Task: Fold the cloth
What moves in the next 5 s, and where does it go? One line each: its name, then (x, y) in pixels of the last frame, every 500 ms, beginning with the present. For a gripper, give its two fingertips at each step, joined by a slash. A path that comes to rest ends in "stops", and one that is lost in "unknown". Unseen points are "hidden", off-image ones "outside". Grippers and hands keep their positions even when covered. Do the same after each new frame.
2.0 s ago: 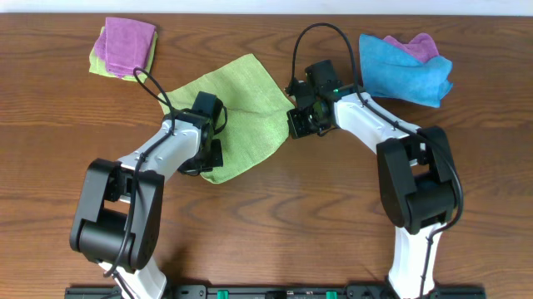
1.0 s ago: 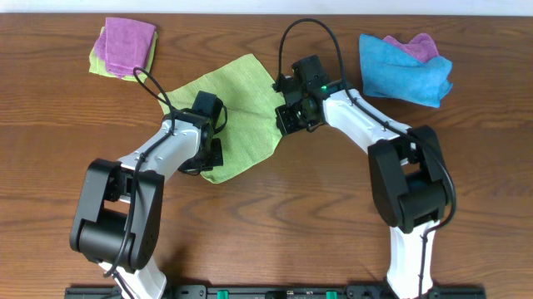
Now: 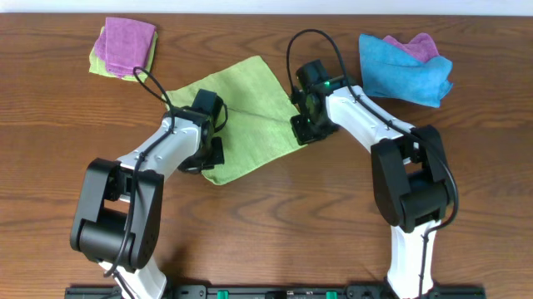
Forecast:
green cloth: (236, 119) (247, 129) (244, 130) (245, 130) (246, 130) (246, 130) (246, 130) (246, 130) (246, 129) stops
robot's left gripper: (206, 163)/(207, 163) (202, 117)/(203, 117) (173, 120)/(174, 120) (194, 147)/(195, 146) (203, 185)/(211, 181) (205, 195)/(217, 186) (205, 191)/(215, 183) (207, 188)/(215, 181) (211, 183)/(212, 183) (212, 157)/(212, 157) (207, 154)/(207, 154)
robot's right gripper: (306, 140)/(306, 140) (308, 163)/(308, 163) (302, 165)/(302, 165) (315, 142)/(336, 137) (316, 151)/(338, 149) (312, 165)/(329, 164) (304, 173)/(320, 173) (302, 169)/(313, 169) (308, 171)/(308, 171) (309, 153)/(309, 153) (303, 143)/(311, 143)

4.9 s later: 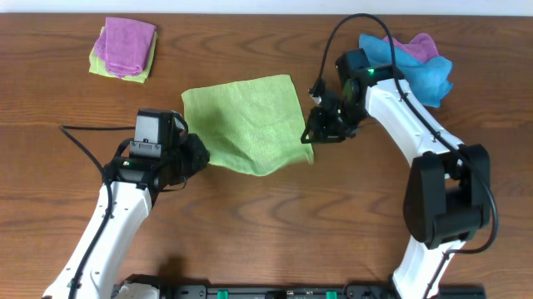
green cloth: (247, 125) (247, 126) (247, 126) (247, 126) (246, 125) (244, 121) (243, 117) (242, 111) (241, 104) (240, 97) (240, 95)
robot's left gripper: (207, 154)/(208, 153) (205, 156)/(206, 155) (205, 156)/(205, 155) (205, 156)/(205, 155) (205, 156)/(205, 155) (205, 156)/(205, 155) (196, 152)/(197, 152) (185, 130)/(185, 130) (184, 110)/(184, 110) (184, 75)/(185, 74) (183, 105)/(183, 104)
robot's right gripper: (303, 141)/(311, 141) (303, 161)/(319, 159) (320, 178)/(333, 180) (309, 172)/(320, 174) (306, 171)/(316, 173) (308, 171)/(309, 172) (305, 151)/(305, 151) (296, 111)/(296, 111) (287, 87)/(287, 87) (287, 60)/(287, 60) (291, 85)/(291, 85)

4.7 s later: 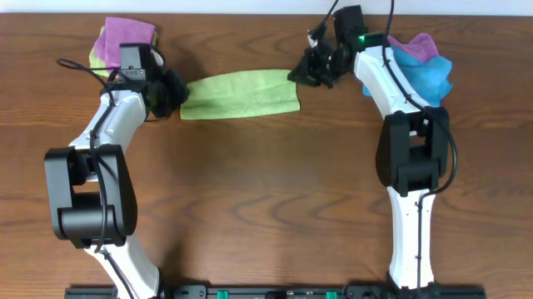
green cloth: (240, 95) (240, 96) (240, 96) (241, 97) (241, 98) (241, 100) (242, 107) (247, 112) (257, 117) stops
robot's left gripper: (187, 94)/(188, 94) (178, 106)/(179, 106) (175, 102)/(178, 100) (193, 92)/(193, 92) (196, 102)/(197, 101) (197, 106)/(198, 106) (196, 108)/(197, 108) (197, 116)/(198, 116) (209, 127)/(210, 126) stops
robot's right gripper: (289, 78)/(289, 78) (294, 88)/(294, 88) (295, 76)/(296, 77) (289, 75)/(289, 75) (290, 72)/(290, 72) (286, 95)/(286, 95) (290, 111)/(290, 111) (285, 112)/(317, 108) (340, 80)/(367, 85) (317, 113)/(337, 119) (295, 115)/(317, 118)

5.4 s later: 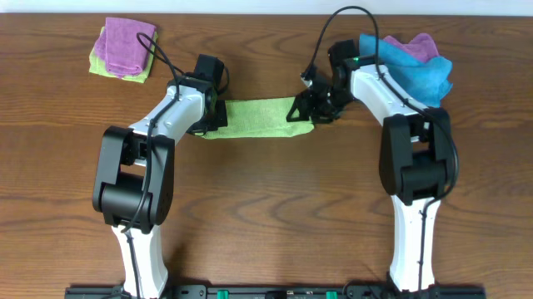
green cloth: (257, 117) (269, 116) (278, 115) (266, 116) (249, 117) (247, 117) (245, 116) stops
robot's left gripper: (210, 125)/(211, 125) (217, 125)/(218, 125) (222, 73)/(223, 72) (176, 62)/(177, 62) (149, 98)/(151, 98) (148, 108)/(149, 108) (148, 108)/(149, 109) (145, 109)/(146, 109) (133, 116)/(161, 114) (181, 123)/(215, 115) (198, 131)/(224, 119)
robot's right gripper: (289, 120)/(300, 122) (305, 116)/(305, 116) (321, 111)/(321, 111) (298, 117)/(298, 117) (265, 110)/(265, 110) (249, 116)/(249, 116) (243, 123)/(243, 123) (210, 141)/(235, 123) (248, 110)/(277, 98) (277, 92)/(277, 92) (278, 92)/(278, 92)

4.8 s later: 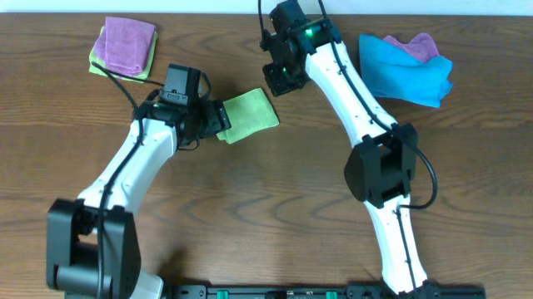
green cloth: (242, 115) (242, 115) (243, 115) (244, 116) (227, 96) (183, 39) (137, 14) (124, 14) (129, 30) (132, 41) (131, 44)
robot's left gripper: (199, 129)/(227, 119) (198, 129)/(223, 115) (205, 128)/(229, 113) (215, 124)/(235, 109) (226, 122)/(226, 122) (181, 42)/(182, 42) (96, 13)/(96, 12) (112, 17)/(111, 16) (120, 42)/(120, 42) (120, 65)/(108, 30) (99, 92)/(94, 56)
robot's right gripper: (277, 88)/(277, 88) (279, 95)/(279, 95) (279, 102)/(279, 102) (272, 109)/(272, 109) (276, 114)/(276, 114) (298, 98)/(298, 98) (298, 86)/(298, 86) stops

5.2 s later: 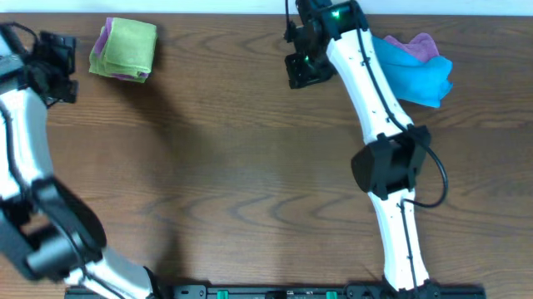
robot's left gripper: (73, 78)/(76, 39) (63, 102)/(102, 79) (102, 150)/(152, 150) (117, 154)/(164, 155) (115, 159)/(160, 152) (108, 162)/(156, 159) (123, 177)/(168, 178) (131, 183)/(174, 184) (129, 184)/(170, 181) stops
robot's right gripper: (290, 84)/(309, 79) (328, 63)/(378, 47) (372, 158)/(425, 139) (373, 183)/(423, 165) stops

